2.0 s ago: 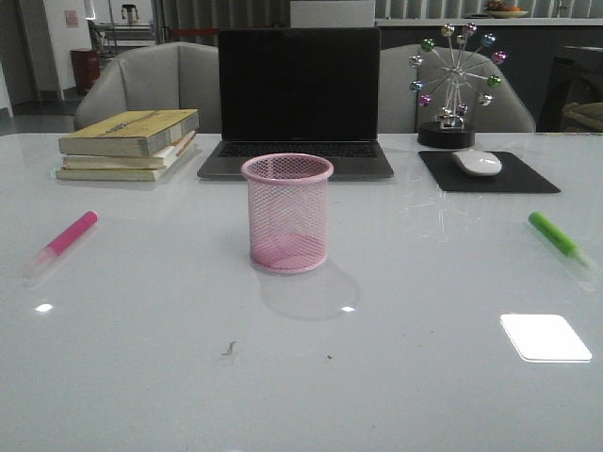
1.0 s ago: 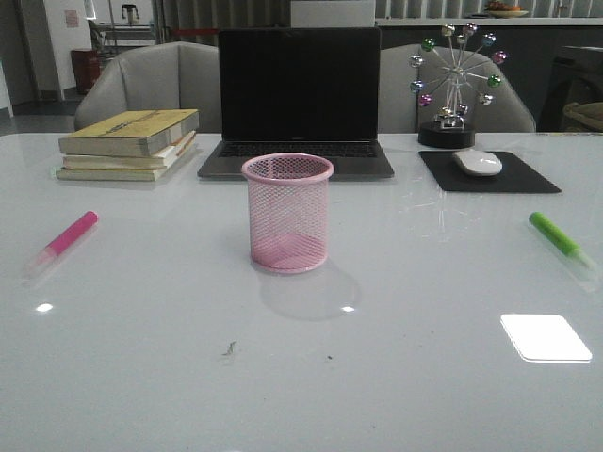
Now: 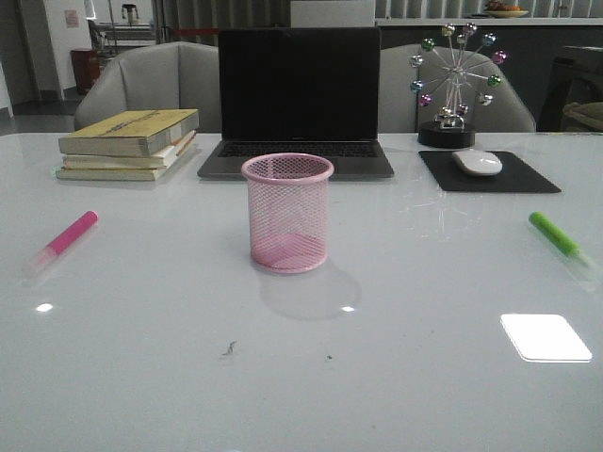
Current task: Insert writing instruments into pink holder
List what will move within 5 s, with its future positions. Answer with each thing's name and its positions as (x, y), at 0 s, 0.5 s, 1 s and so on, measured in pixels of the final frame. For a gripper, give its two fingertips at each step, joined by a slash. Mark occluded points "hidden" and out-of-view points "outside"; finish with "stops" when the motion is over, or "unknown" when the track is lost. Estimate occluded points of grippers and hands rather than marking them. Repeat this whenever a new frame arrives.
green highlighter pen: (562, 242) (562, 242) (562, 242) (562, 242) (562, 242) (562, 242) (562, 242) (562, 242) (562, 242) (562, 241) (535, 220)
robot's right gripper: outside outside outside outside outside outside (554, 102)/(598, 100) (537, 184)/(575, 179) (533, 211)/(571, 210) (524, 239)/(561, 239) (511, 228)/(536, 229)

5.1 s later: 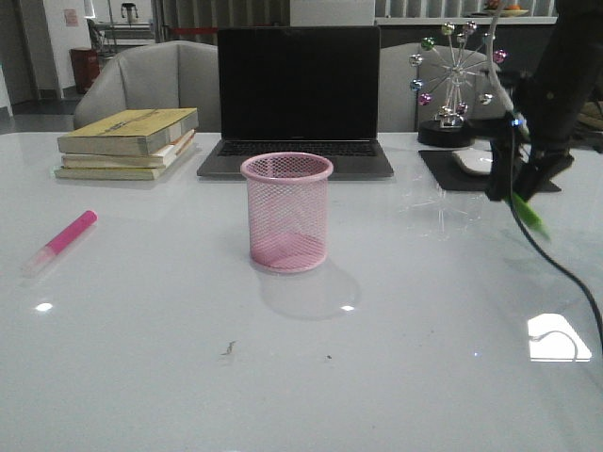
green highlighter pen: (527, 213) (513, 35) hidden (291, 49) (278, 113) (272, 130) (275, 191) (278, 196) stops
robot's right gripper: (494, 201)/(517, 204) outside outside outside (252, 68)/(276, 65) (243, 76)/(267, 74) (239, 77)/(271, 73) outside outside outside outside

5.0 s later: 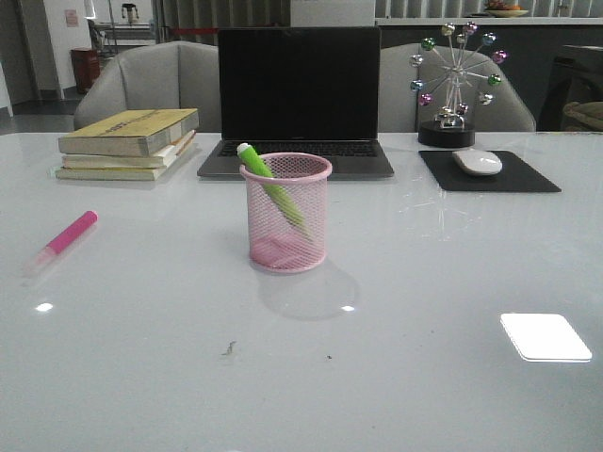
pink highlighter pen: (61, 243) (61, 243) (61, 243) (61, 243) (66, 242) (71, 242) (97, 177) (166, 10) (253, 47) (288, 95) (301, 128)
robot's left gripper: outside outside (8, 97)/(51, 94) (29, 194)/(69, 191) (39, 246)/(78, 243) (62, 245)/(79, 244) (104, 179)/(120, 179) outside (266, 41)/(285, 38) (285, 98)/(303, 95) (311, 109)/(341, 106)

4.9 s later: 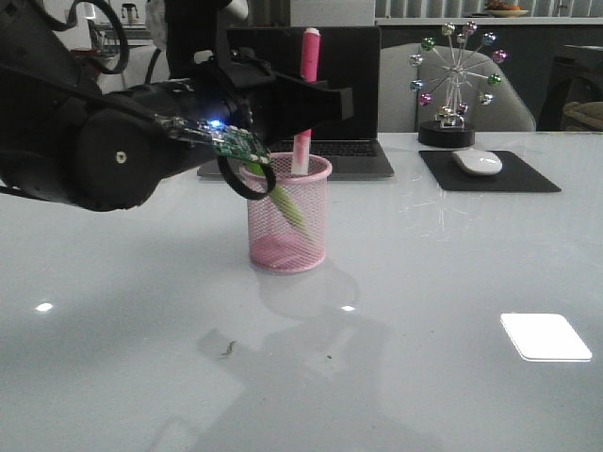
pink highlighter pen: (305, 102) (290, 196) stops
robot's left gripper: (304, 101)/(324, 98) (305, 91)/(341, 86) outside outside outside outside stops

